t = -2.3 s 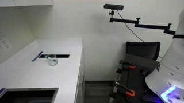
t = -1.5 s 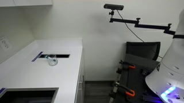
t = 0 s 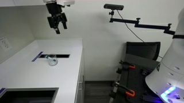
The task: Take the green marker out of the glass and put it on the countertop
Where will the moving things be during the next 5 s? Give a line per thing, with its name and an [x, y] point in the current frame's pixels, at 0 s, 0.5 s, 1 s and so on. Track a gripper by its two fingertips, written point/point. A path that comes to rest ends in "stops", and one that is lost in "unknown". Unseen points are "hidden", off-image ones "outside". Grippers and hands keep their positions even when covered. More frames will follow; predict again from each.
gripper: [65, 29]/[59, 33] [63, 34]/[59, 39] [62, 46]/[63, 49] [55, 49]/[59, 52] [55, 50]/[59, 52] [53, 53]/[58, 55] [52, 54]/[55, 55] [51, 55]/[54, 57] [50, 56]/[53, 57] stops

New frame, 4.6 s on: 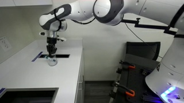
green marker: [50, 59] [50, 59] [50, 59] [50, 58] [48, 56] [44, 50] [42, 48] [49, 61] [44, 68] [46, 69] [56, 68]
gripper: [50, 57]/[52, 58] [50, 57]/[52, 58] [50, 56]/[52, 58] [49, 58]/[51, 59] [49, 56]/[50, 57] [44, 49]/[45, 50] [41, 48]/[43, 48] [49, 61]/[51, 60] [43, 69]/[44, 69] [45, 68]/[46, 69] [56, 68]/[56, 69]

